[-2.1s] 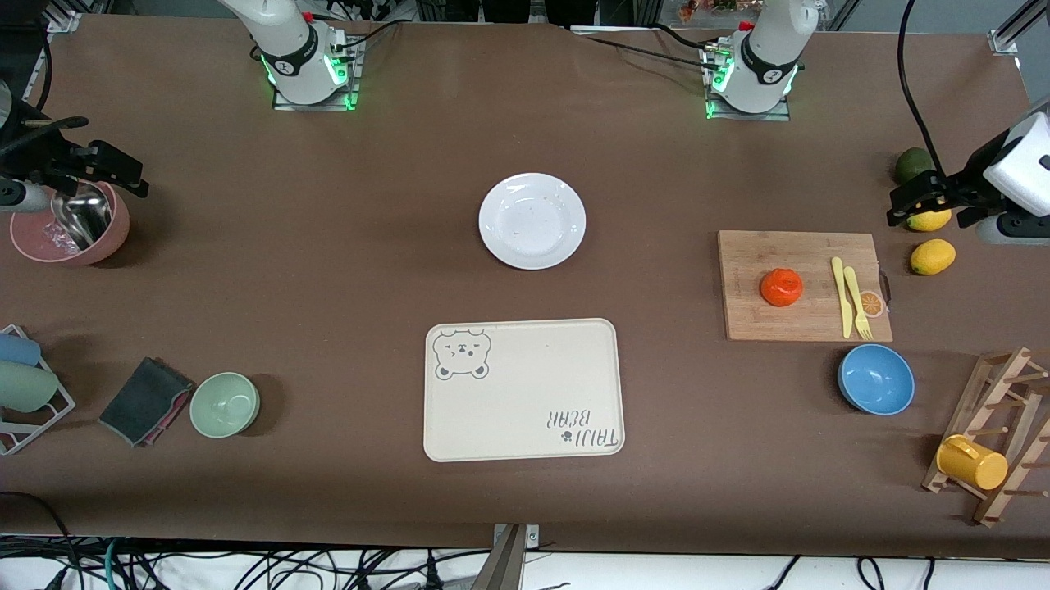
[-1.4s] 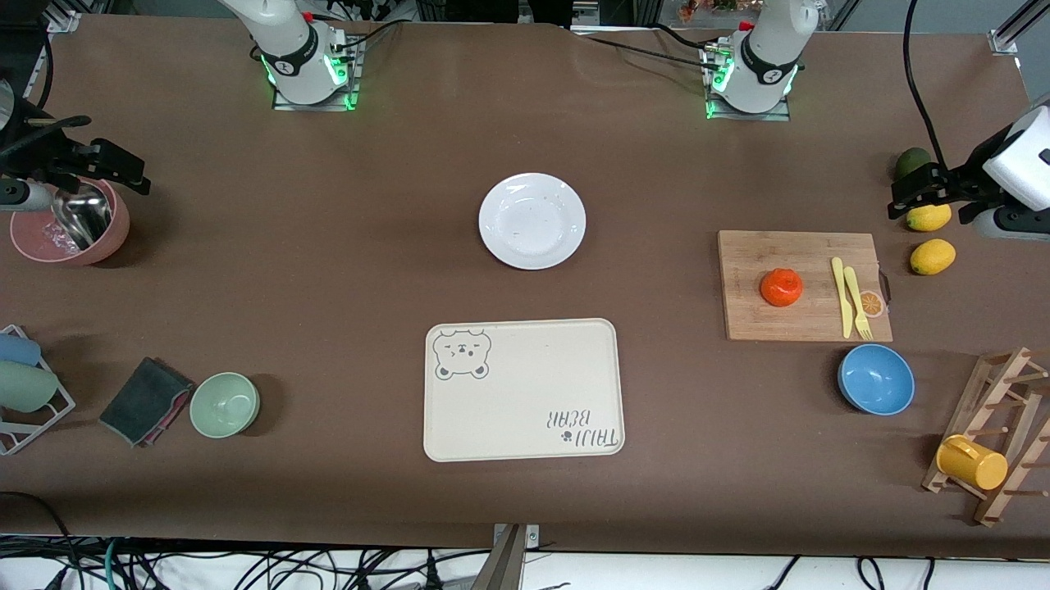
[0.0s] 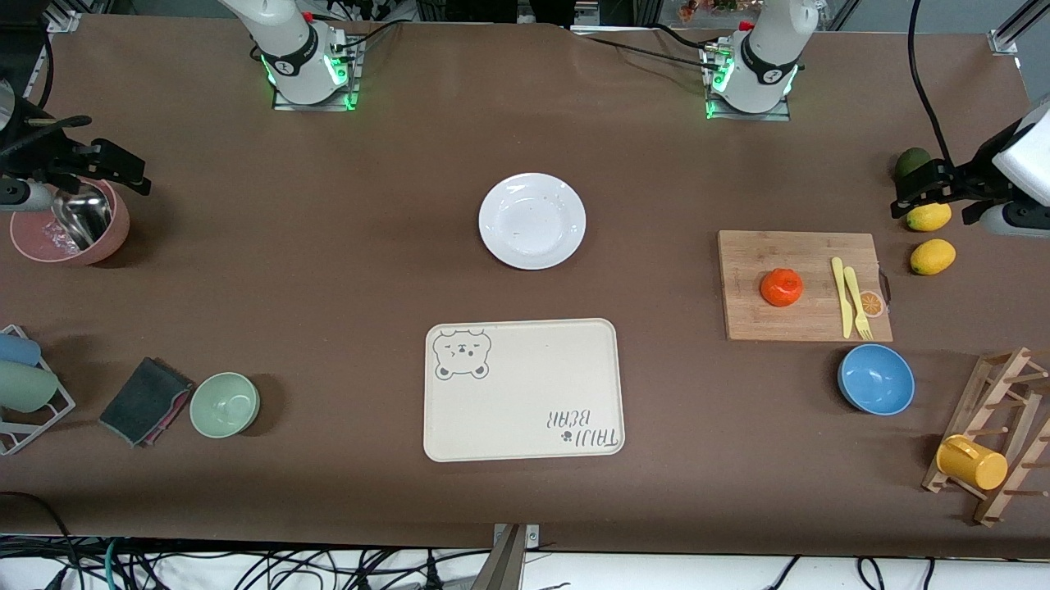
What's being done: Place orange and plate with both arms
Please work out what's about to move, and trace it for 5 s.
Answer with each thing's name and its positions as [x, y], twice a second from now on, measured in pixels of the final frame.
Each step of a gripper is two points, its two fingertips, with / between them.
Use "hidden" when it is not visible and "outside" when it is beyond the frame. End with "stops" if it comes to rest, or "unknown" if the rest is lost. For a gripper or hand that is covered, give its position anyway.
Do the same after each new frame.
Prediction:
robot's left gripper: [895, 211]/[961, 217] [895, 212]/[961, 217] [894, 212]/[959, 218] [880, 223]/[943, 229] [803, 279]/[853, 285] [780, 294]/[826, 300] [763, 284]/[807, 287] [761, 281]/[804, 283] [762, 280]/[803, 281] [763, 281]/[795, 282] [759, 287]/[791, 288]

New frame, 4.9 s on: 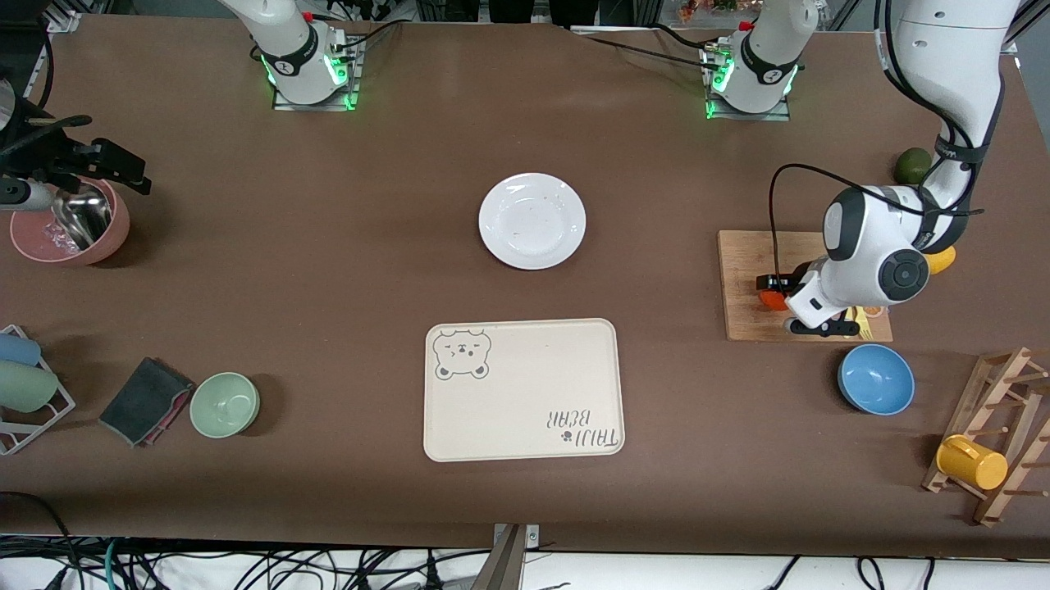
orange: [778, 292] [721, 293] [603, 262] [532, 221] hidden [525, 216] stops
robot's left gripper: [762, 285]/[793, 286] [701, 288]/[734, 285] [583, 256]/[615, 247] [515, 215]/[545, 207] [504, 216]/[536, 207] [534, 234]/[575, 222] [631, 273]/[676, 263] [740, 298]/[785, 288] [823, 302]/[870, 295] [872, 284]/[927, 276] [869, 233]/[929, 226]

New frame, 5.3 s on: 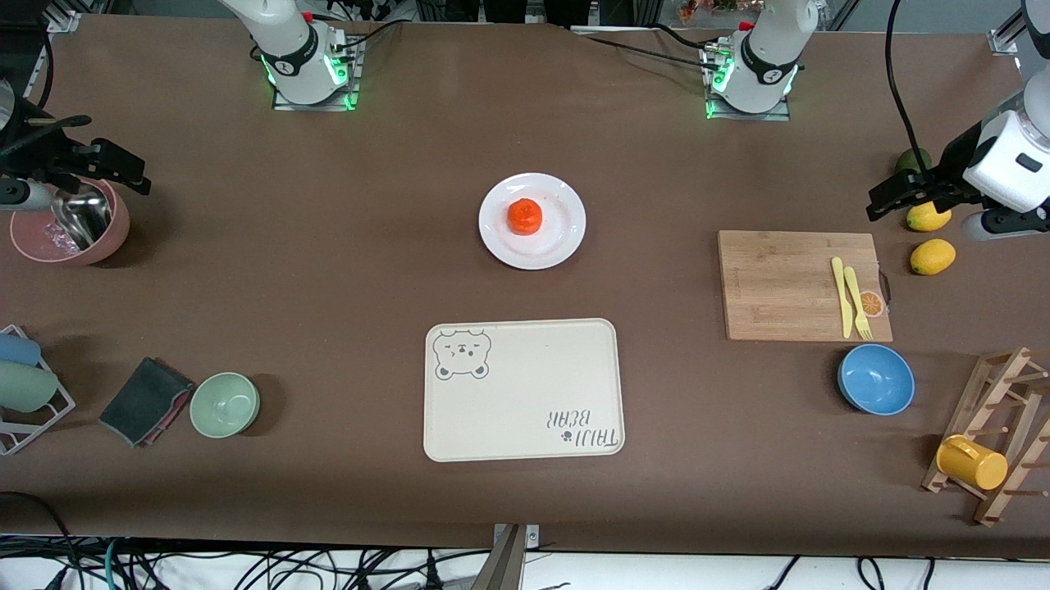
robot's right gripper: [80, 187]/[144, 188] [79, 188]/[144, 188] [99, 199]/[161, 199] [169, 212]/[220, 196] [259, 250]/[295, 232] [310, 264]/[342, 252] [374, 252]/[403, 240] [442, 237]/[471, 230] [455, 236]/[482, 230] [464, 232]/[489, 225] [480, 226]/[497, 220]

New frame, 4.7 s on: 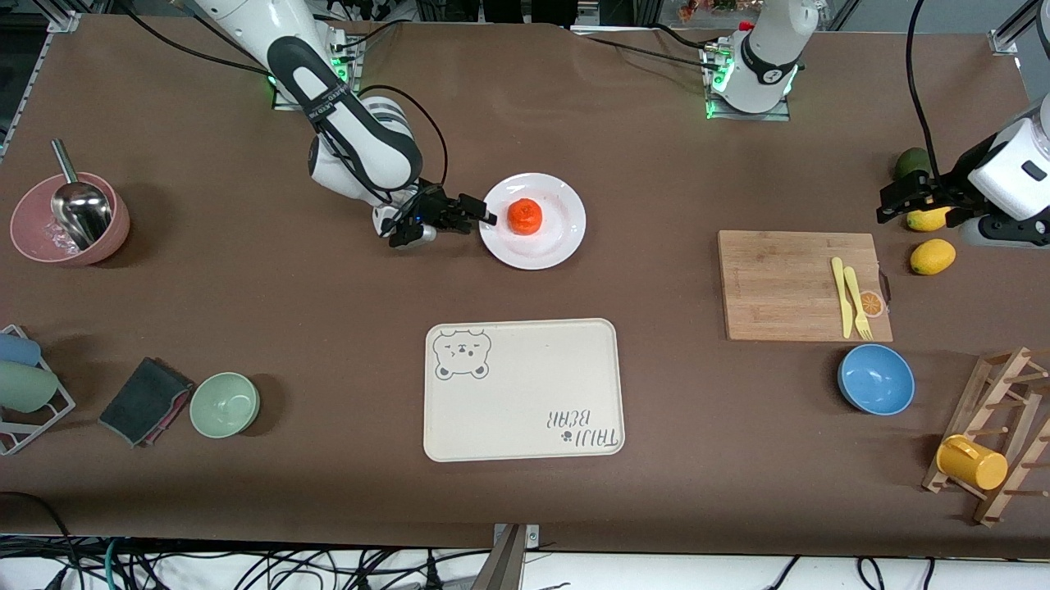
orange: [525, 216] [526, 216] [523, 233] [518, 253] [514, 272] [520, 326] [526, 376] [525, 381] stops
white plate: [532, 220] [534, 220] [531, 237] [525, 258] [520, 279] [527, 332] [533, 381] [531, 387] stops
robot's left gripper: [881, 216]/[944, 220] [878, 217]/[941, 221] [876, 217]/[939, 222] [873, 218]/[936, 223] [871, 219]/[934, 224] [870, 219]/[933, 224] [870, 220]/[932, 225] [869, 220]/[931, 225] [860, 223]/[922, 228] [854, 224]/[915, 230] [865, 225]/[927, 231]
robot's right gripper: [471, 229]/[495, 221] [484, 225]/[496, 221] [487, 223]/[497, 219] [498, 223]/[499, 222] [481, 266]/[482, 265] [487, 328]/[488, 328] [491, 370]/[492, 370] [475, 379]/[486, 378] [447, 356]/[476, 343] [359, 310]/[386, 280] [230, 239]/[263, 209]

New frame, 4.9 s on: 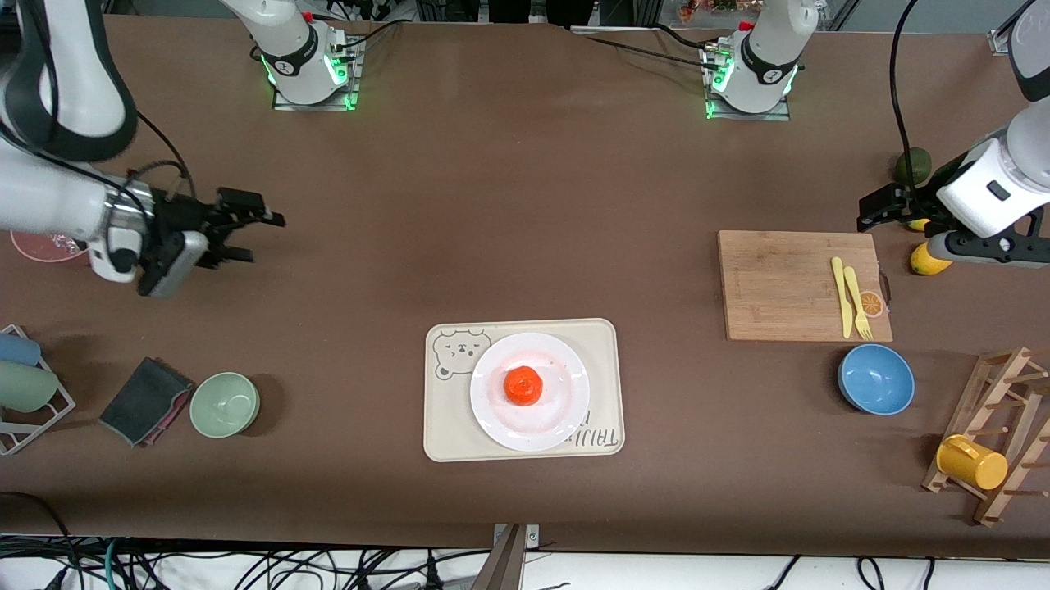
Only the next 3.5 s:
robot's left gripper: [861, 225]/[923, 231] [871, 227]/[936, 233] [764, 279]/[818, 291] [671, 323]/[721, 324] [642, 342]/[689, 337] [776, 311]/[828, 310] [848, 263]/[907, 262] [873, 233]/[936, 232]
robot's right gripper: [255, 256]/[284, 223] [138, 189]/[192, 175] [124, 184]/[189, 183] [95, 182]/[160, 184] stops

